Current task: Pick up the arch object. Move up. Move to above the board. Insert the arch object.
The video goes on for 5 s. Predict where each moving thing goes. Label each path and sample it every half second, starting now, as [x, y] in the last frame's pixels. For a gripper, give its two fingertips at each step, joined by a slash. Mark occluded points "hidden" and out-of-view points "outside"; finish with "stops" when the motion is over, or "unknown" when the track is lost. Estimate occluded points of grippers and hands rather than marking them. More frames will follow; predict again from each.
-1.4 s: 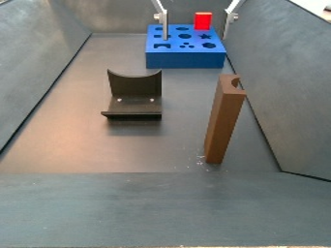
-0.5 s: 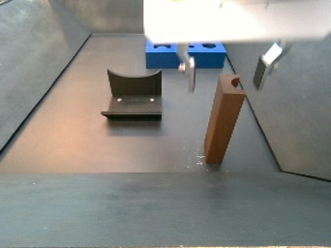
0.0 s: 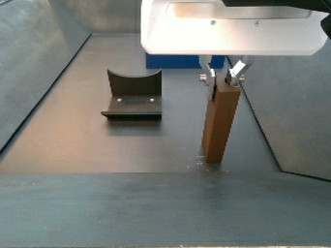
brown arch block: [220, 118] [222, 113] [225, 109] [234, 102] [269, 83] [303, 63] [282, 30] [239, 17] [212, 8] [195, 2] hidden
gripper: [205, 97]/[230, 97] [205, 96]/[230, 97] [209, 96]/[234, 97] [213, 75]/[240, 77] [241, 56]/[274, 58] [304, 2]/outside outside outside outside outside outside

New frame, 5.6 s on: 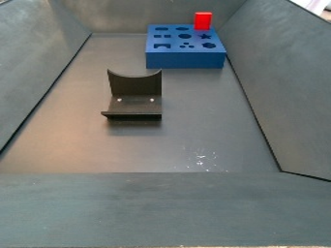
brown arch block: hidden [175, 4] [173, 9] [174, 10] [173, 11] [171, 13] [168, 16] [164, 19] [163, 20] [162, 20] [163, 24]
gripper: outside outside outside outside outside outside outside outside outside outside [163, 2]/[163, 6]

